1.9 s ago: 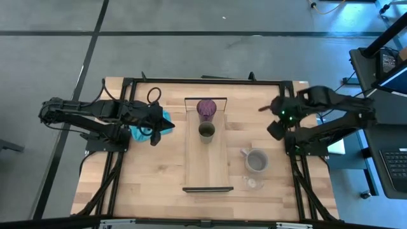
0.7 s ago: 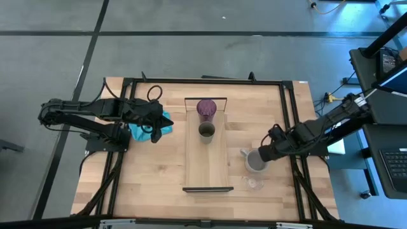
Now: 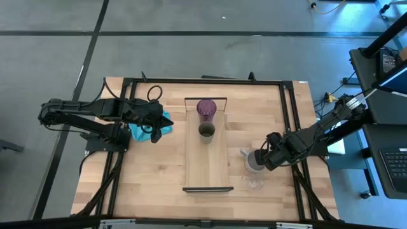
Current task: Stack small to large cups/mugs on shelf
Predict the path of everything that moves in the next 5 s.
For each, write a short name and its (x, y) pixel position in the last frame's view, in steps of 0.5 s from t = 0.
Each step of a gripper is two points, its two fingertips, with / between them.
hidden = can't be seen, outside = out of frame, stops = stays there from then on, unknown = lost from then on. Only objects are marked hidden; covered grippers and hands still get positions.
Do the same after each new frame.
white mug: (256, 160) (256, 160) (256, 160) (254, 160) (252, 159) (251, 153) (248, 148) (242, 144) (232, 149) (223, 152) (217, 154)
robot's right gripper: (264, 159)/(274, 157) (264, 160)/(274, 159) (264, 162)/(269, 161) (263, 162)/(266, 162) (263, 158)/(264, 158) (263, 153)/(263, 153) (259, 147)/(260, 147) (250, 139)/(251, 139) (241, 144)/(241, 144) (232, 145)/(232, 144) (224, 148)/(225, 148)

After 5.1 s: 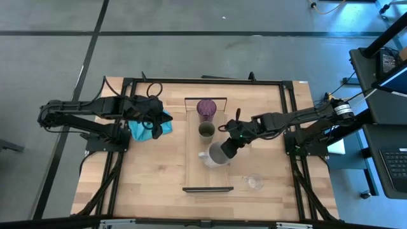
robot's right gripper: (224, 148)/(224, 148) (221, 148)/(221, 148) (220, 147)/(220, 147) (220, 145)/(220, 144) (219, 145)/(221, 144) (219, 145)/(220, 144) (215, 144)/(216, 143) (225, 143)/(226, 142) (228, 153)/(228, 153) (224, 155)/(224, 155) (222, 159)/(222, 159)

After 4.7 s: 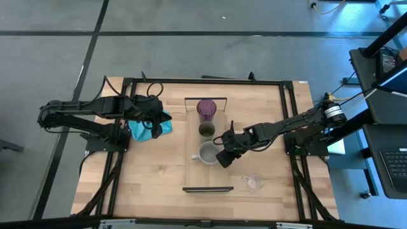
robot's right gripper: (223, 159)/(223, 159) (221, 155)/(221, 155) (224, 150)/(224, 150) (221, 150)/(221, 149) (220, 151)/(220, 151) (219, 152)/(219, 152) (219, 152)/(219, 152) (218, 152)/(218, 152) (218, 152)/(218, 152) (222, 150)/(223, 150) (233, 140)/(235, 138)

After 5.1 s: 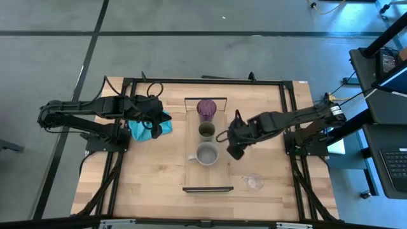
clear glass cup: (254, 182) (254, 182) (254, 182) (254, 182) (254, 182) (254, 182) (253, 182) (252, 182) (251, 183) (245, 172) (238, 158)
robot's right gripper: (237, 142)/(239, 140) (258, 168)/(260, 165) (261, 176)/(266, 173) (260, 183)/(265, 179) (258, 183)/(264, 181) (259, 184)/(264, 183) (259, 185)/(265, 184) (260, 185)/(263, 185) (260, 183)/(260, 183) (261, 174)/(262, 174) (248, 156)/(248, 156)

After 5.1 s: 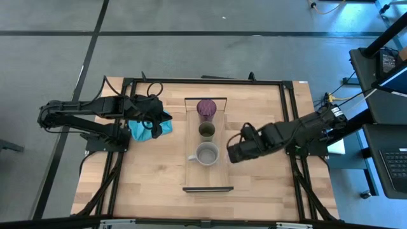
clear glass cup: (234, 157) (227, 163) (219, 168) (217, 173) (213, 175) (209, 176) stops
robot's left gripper: (172, 117)/(172, 118) (172, 117)/(172, 117) (172, 117)/(172, 117) (172, 117)/(172, 117) (172, 117)/(172, 117) (172, 117)/(172, 117) (172, 124)/(172, 125) (174, 151)/(174, 151) (182, 174)/(182, 175) (185, 179)/(185, 180) (190, 182)/(190, 182)
robot's right gripper: (244, 155)/(245, 155) (237, 160)/(237, 160) (229, 165)/(230, 165) (230, 173)/(230, 173) (222, 174)/(222, 174) (217, 174)/(218, 174) (216, 174)/(216, 174) (215, 171)/(215, 171) (214, 168)/(214, 168) (214, 170)/(215, 170) (215, 173)/(215, 173)

